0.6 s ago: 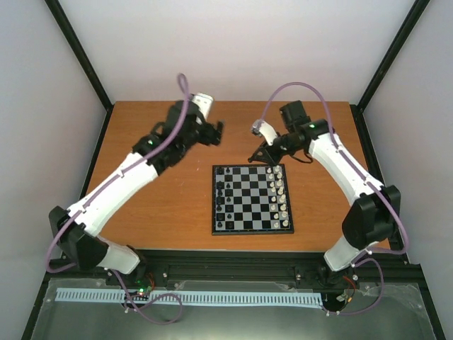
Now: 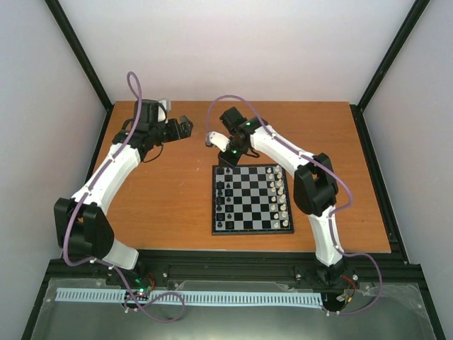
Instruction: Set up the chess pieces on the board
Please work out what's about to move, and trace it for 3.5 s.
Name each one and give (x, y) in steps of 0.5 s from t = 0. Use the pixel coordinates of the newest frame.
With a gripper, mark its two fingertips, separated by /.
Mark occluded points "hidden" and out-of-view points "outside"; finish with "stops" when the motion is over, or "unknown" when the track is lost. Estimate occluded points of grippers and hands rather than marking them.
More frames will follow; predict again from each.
left gripper: (183, 117)/(192, 125) (180, 115)/(189, 122) (178, 113)/(186, 120) (178, 113)/(186, 120) (178, 113)/(186, 120) (179, 116)/(187, 122) (184, 133)/(192, 136) (187, 144)/(195, 145)
right gripper: (219, 168)/(223, 170) (219, 172)/(222, 174) (218, 176)/(222, 178) (218, 175)/(222, 177) (219, 176)/(222, 178) (225, 174)/(229, 176) (260, 159)/(266, 159) (282, 150)/(290, 149)

